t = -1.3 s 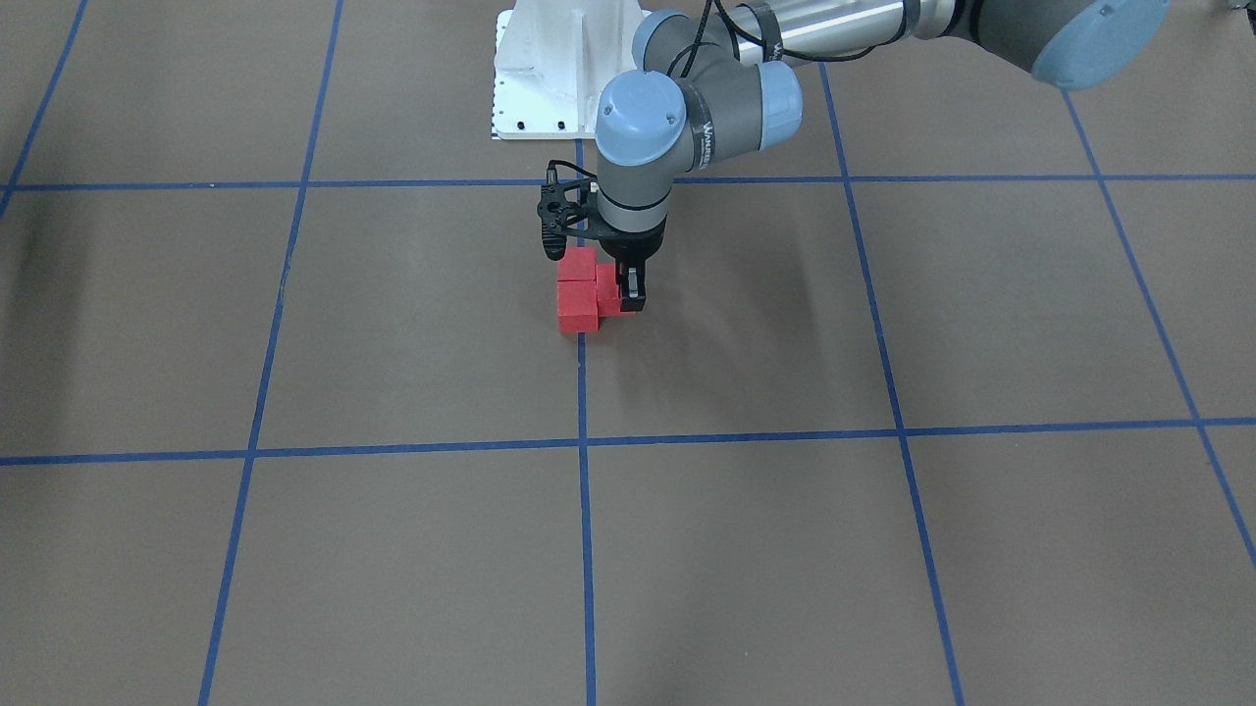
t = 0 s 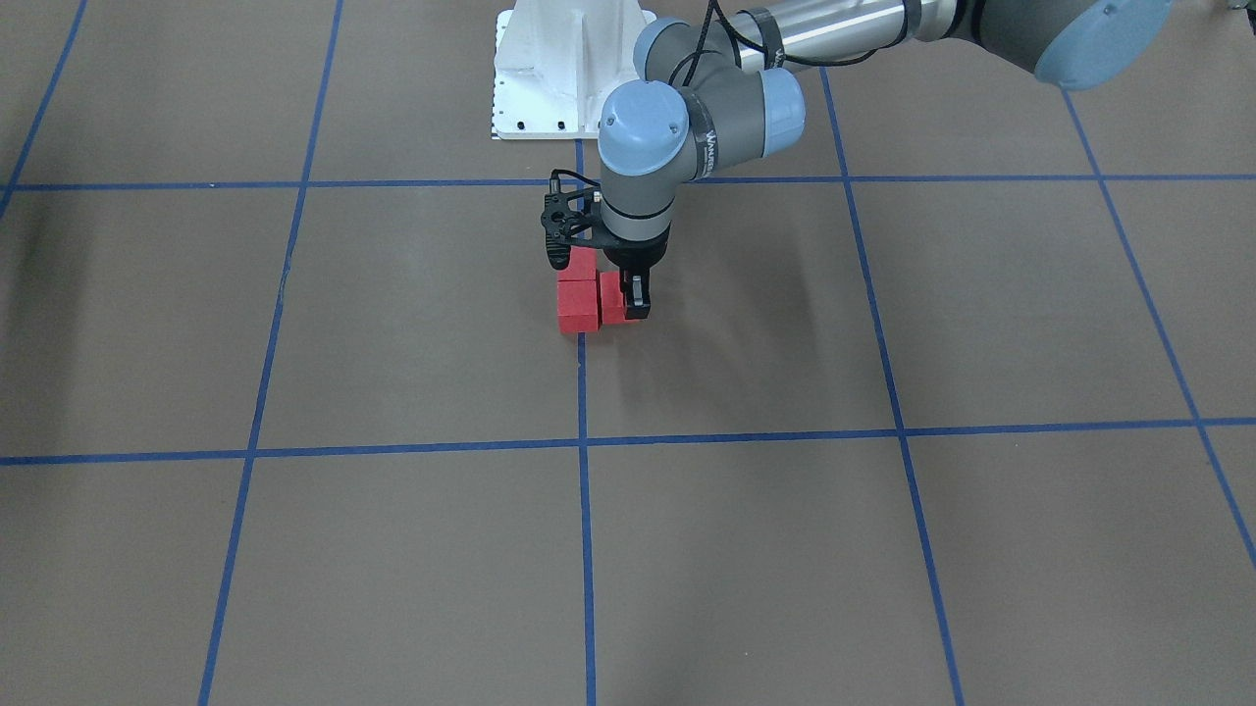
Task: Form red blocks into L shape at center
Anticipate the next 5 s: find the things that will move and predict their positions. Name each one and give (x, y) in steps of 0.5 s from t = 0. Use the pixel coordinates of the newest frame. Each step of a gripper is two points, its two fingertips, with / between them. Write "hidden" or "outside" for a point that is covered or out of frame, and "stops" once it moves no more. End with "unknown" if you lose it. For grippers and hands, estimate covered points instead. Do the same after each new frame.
robot's left gripper: (632, 318)/(629, 283) (632, 319)/(629, 285) (630, 320)/(626, 286) (629, 322)/(626, 288) (629, 324)/(625, 290) (625, 328)/(621, 294) (627, 335)/(619, 285) (622, 331)/(613, 273) (673, 341)/(652, 276) (941, 399)/(874, 339) (1227, 365)/(1140, 335)

